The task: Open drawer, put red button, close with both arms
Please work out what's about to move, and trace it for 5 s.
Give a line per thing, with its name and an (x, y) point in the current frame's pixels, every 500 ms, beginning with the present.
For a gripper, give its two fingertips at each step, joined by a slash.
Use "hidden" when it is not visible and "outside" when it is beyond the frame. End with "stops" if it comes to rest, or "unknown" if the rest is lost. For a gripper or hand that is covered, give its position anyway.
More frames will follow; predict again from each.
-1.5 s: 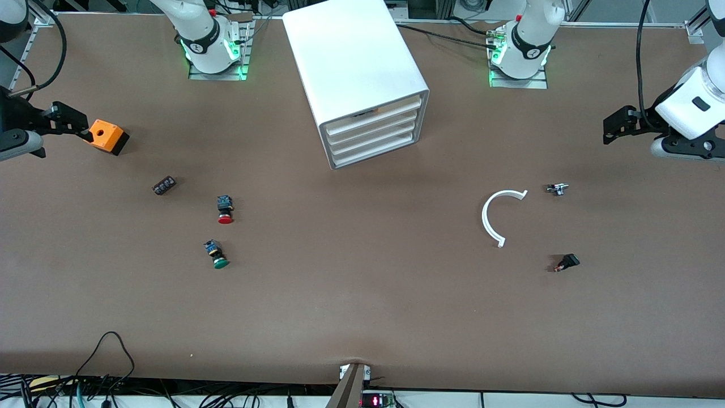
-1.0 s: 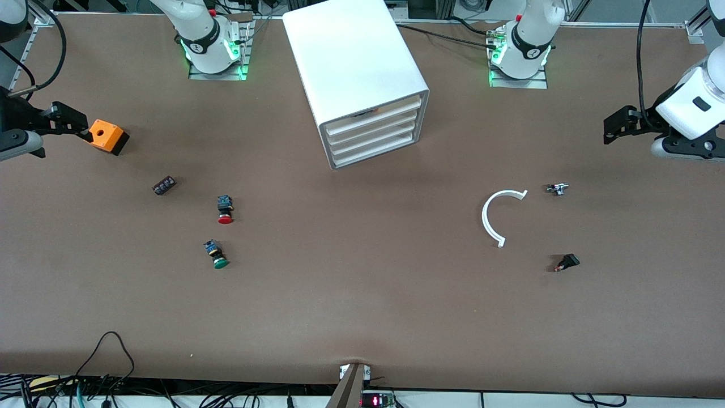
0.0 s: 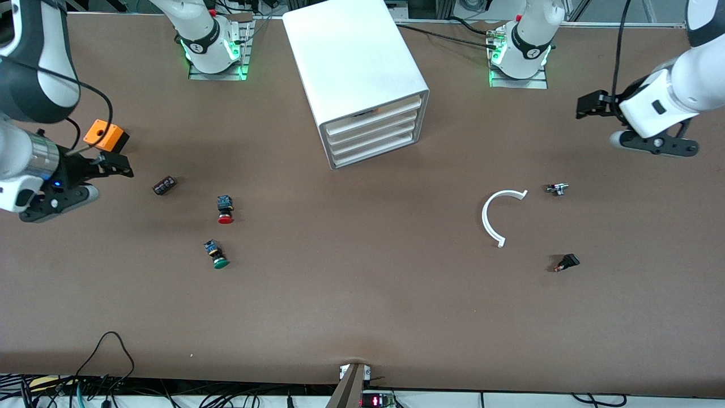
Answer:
red push button: (224, 210) (224, 210) (224, 210) (224, 210) (224, 210) (224, 210) (224, 210) (224, 210) (224, 210) (221, 217) (218, 226)
robot's left gripper: (579, 115)/(621, 121) (533, 112)/(565, 126) (456, 130)/(481, 147) (435, 150)/(447, 168) (428, 141)/(434, 158) (423, 135)/(425, 152) (395, 122)/(395, 134) (395, 125)/(394, 135) (393, 123)/(393, 128) (390, 119)/(389, 125) (389, 118)/(389, 124)
robot's right gripper: (93, 188)/(129, 174) (153, 204)/(187, 190) (171, 213)/(202, 204) (171, 217)/(201, 209) (190, 227)/(219, 219) (191, 207)/(220, 199) (197, 200)/(225, 192) (204, 202)/(232, 194) (213, 203)/(238, 196) (218, 204)/(231, 200) (218, 208)/(230, 204)

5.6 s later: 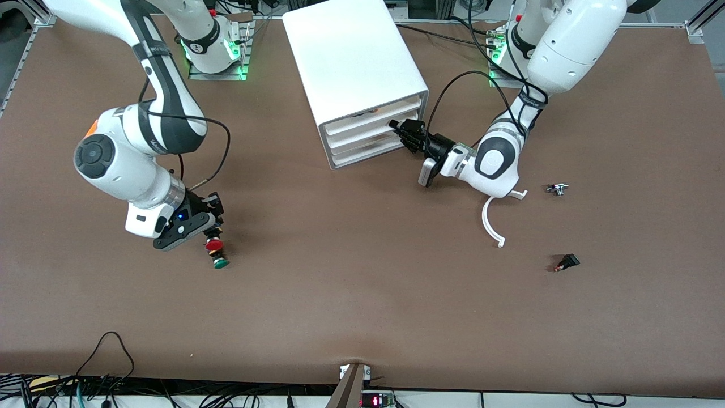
red push button: (213, 237) (225, 237) (237, 237) (267, 229) (316, 207) (350, 190) (373, 170) (380, 164) stops
white drawer: (361, 96) (367, 112) (372, 128) (376, 138) stops
robot's left gripper: (390, 123)/(389, 125) (394, 135)/(394, 138) (400, 154)/(400, 156) (404, 163)/(404, 165) (409, 166)/(409, 177) (423, 169)/(431, 183) (455, 174)/(476, 189) (504, 178)/(535, 193) (553, 173)/(591, 187) (601, 150)/(652, 161) (612, 168)/(659, 175)
robot's right gripper: (205, 229)/(218, 221) (215, 230)/(229, 221) (225, 233)/(239, 222) (255, 227)/(268, 215) (299, 209)/(309, 195) (334, 196)/(341, 182) (357, 179)/(359, 164) (366, 175)/(365, 161) stops

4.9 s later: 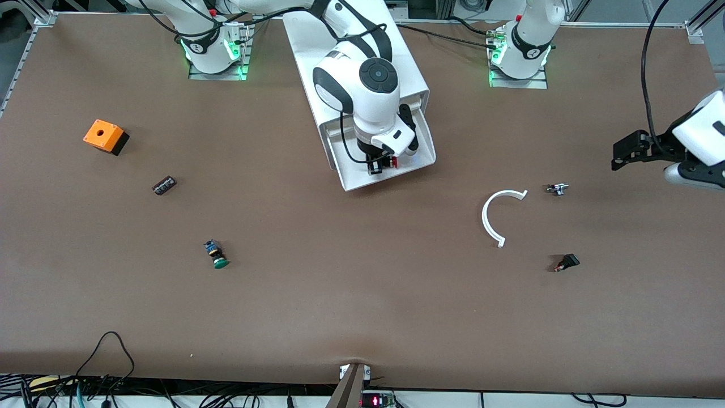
red push button: (383, 162) (383, 162) (383, 162) (383, 162) (383, 162) (383, 162) (383, 162) (383, 162) (383, 162) (380, 157) (377, 144)
white drawer: (376, 139) (376, 139) (376, 139) (376, 139) (376, 139) (376, 139) (376, 139) (376, 139) (376, 139) (374, 134) (370, 122)
robot's left gripper: (614, 167)/(662, 174) (609, 163)/(656, 169) (604, 141)/(650, 147) (601, 138)/(647, 143) (540, 149)/(579, 155) (472, 177)/(507, 174) (406, 192)/(439, 185) (389, 190)/(421, 184) (383, 184)/(415, 180) (379, 179)/(410, 174) (376, 167)/(407, 161)
robot's right gripper: (371, 173)/(368, 160) (370, 185)/(366, 156) (344, 201)/(345, 169) (314, 206)/(328, 173) (266, 196)/(302, 171) (198, 212)/(240, 196) (156, 216)/(199, 206) (75, 197)/(118, 194) (51, 182)/(97, 176) (32, 154)/(82, 146) (33, 156)/(81, 147)

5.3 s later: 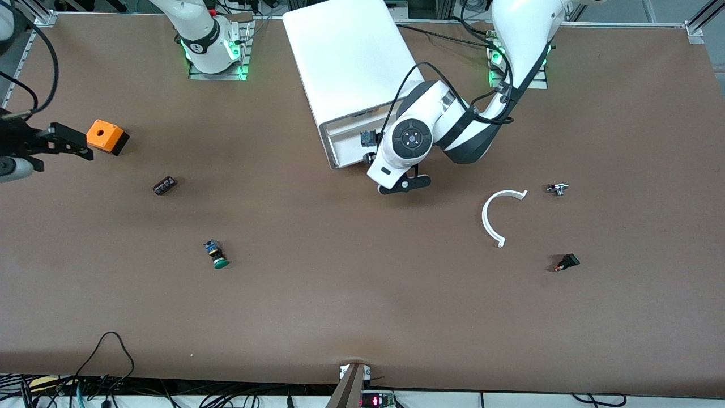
red push button: (375, 137) (372, 131) (369, 126) stops
white drawer: (368, 114) (365, 107) (362, 99) (361, 95) stops
robot's left gripper: (375, 160)/(406, 153) (371, 147)/(401, 140) (368, 142)/(398, 136) (367, 138)/(398, 131) (373, 147)/(404, 141) (402, 171)/(436, 166) (495, 180)/(533, 186) (574, 175)/(618, 181) (609, 158)/(656, 162) (608, 148)/(654, 152) (608, 148)/(654, 152)
robot's right gripper: (44, 166)/(90, 156) (66, 179)/(108, 168) (70, 181)/(112, 170) (88, 180)/(130, 166) (79, 173)/(122, 160) (76, 152)/(119, 138) (14, 155)/(61, 148) outside/(42, 141) (0, 139)/(49, 130) (12, 127)/(61, 117) (18, 119)/(65, 108)

